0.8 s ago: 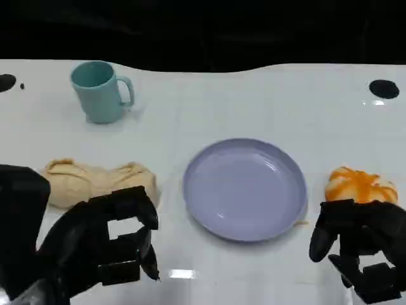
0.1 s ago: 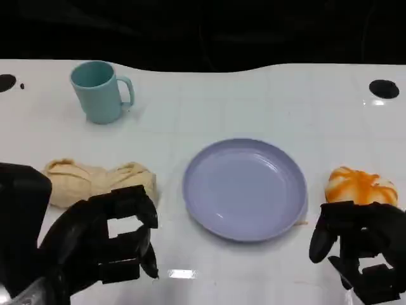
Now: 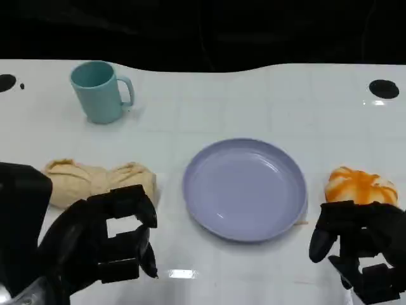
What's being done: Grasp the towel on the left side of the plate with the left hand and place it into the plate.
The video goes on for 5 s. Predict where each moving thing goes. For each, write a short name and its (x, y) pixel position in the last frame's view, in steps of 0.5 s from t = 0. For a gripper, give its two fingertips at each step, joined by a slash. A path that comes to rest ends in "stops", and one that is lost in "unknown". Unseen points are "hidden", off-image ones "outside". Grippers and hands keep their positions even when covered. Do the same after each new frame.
rolled beige towel: (100, 185) (100, 185) (100, 185) (100, 185) (100, 185) (100, 185) (101, 185) (147, 185) (192, 186) (238, 186) (241, 179)
left gripper: (145, 227)/(154, 227) (149, 225)/(161, 201) (148, 222)/(163, 179) (132, 213)/(145, 169) (115, 205)/(128, 158) (111, 202)/(123, 160) (109, 200)/(121, 164) (151, 200)/(167, 164) (193, 201)/(214, 163) (235, 201)/(261, 163) (222, 202)/(245, 154)
right gripper: (329, 257)/(314, 261) (323, 256)/(308, 260) (319, 255)/(303, 260) (316, 255)/(301, 260) (313, 255)/(298, 259) (312, 255)/(297, 259) (312, 255)/(297, 259) (312, 256)/(297, 260) stops

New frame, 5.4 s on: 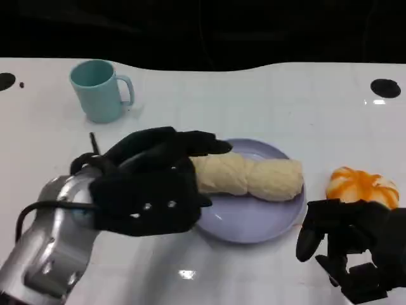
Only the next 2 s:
left gripper: (211, 203)/(232, 147) (188, 195)/(210, 172) (152, 210)/(169, 211) (143, 220)/(152, 221) (142, 221)/(150, 222)
right gripper: (316, 257)/(301, 261) (317, 257)/(303, 260) (320, 257)/(305, 260) (323, 256)/(308, 259) (324, 256)/(310, 260)

